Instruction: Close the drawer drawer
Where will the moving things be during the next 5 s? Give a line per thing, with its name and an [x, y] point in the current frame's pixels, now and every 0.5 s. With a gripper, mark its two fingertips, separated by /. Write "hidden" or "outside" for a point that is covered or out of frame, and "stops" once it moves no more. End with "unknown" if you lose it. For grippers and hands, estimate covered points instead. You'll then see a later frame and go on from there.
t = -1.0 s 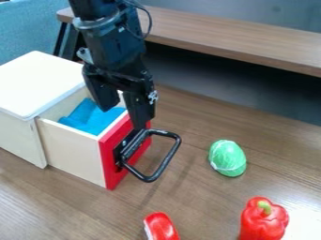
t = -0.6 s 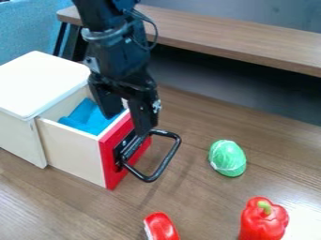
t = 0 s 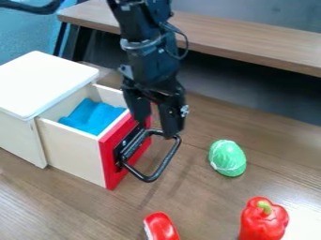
wooden drawer with red front and black handle: [98, 133] [98, 133] [98, 133] [98, 133] [98, 133] [96, 133] [79, 127] [62, 121] [57, 120] [51, 118] [42, 114]
black robot gripper: [142, 119]/[171, 136] [156, 128]/[186, 145] [160, 135]/[191, 151] [159, 136]/[190, 151] [150, 143]/[184, 157] [137, 140]/[170, 150] [112, 130]/[145, 140] [89, 123]/[122, 133] [83, 123]/[115, 136] [75, 124]/[107, 138] [60, 126]/[93, 139]

